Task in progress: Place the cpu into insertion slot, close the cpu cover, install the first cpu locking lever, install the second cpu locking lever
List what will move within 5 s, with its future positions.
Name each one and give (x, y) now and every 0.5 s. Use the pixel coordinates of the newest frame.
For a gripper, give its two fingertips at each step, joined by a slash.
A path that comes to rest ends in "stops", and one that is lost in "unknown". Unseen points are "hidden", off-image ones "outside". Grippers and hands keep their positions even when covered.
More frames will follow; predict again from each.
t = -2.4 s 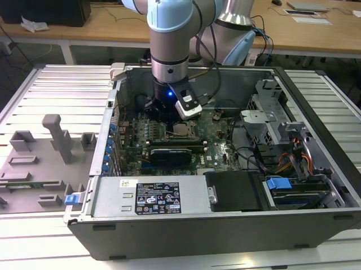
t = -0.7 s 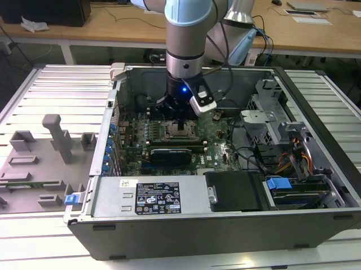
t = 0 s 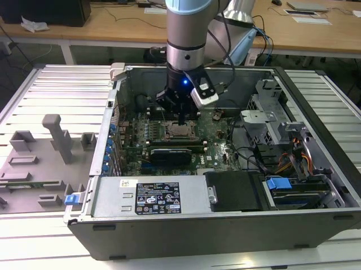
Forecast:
gripper: (181, 122)/(181, 122) (182, 117)/(182, 117) (182, 116)/(182, 116) (182, 116)/(182, 116) (182, 116)/(182, 116) (172, 116)/(171, 116) (164, 116)/(163, 116) (158, 114)/(158, 114) (156, 108)/(155, 108) (155, 106)/(155, 106) (155, 105)/(155, 105)

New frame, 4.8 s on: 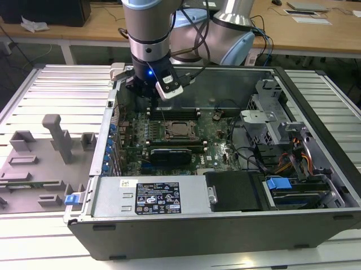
thin metal CPU locking lever: (163, 115) (165, 114) (167, 114) (170, 115) (173, 116) (176, 116) stops
gripper: (155, 105)/(155, 105) (157, 105)/(157, 105) (168, 105)/(168, 105) (176, 105)/(176, 105) (178, 106)/(178, 106) (178, 108)/(178, 108) (179, 110)/(179, 110) (180, 111)/(180, 111) stops

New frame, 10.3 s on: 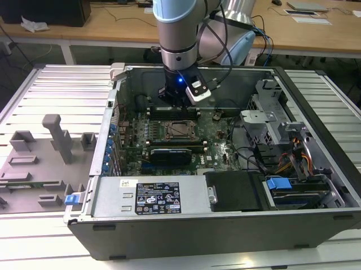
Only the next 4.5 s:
gripper: (184, 115)/(184, 115) (183, 117)/(183, 117) (183, 119)/(182, 119) (182, 123)/(181, 123) (182, 126)/(182, 126) (182, 129)/(182, 129) (183, 126)/(182, 126) (183, 122)/(183, 122) stops

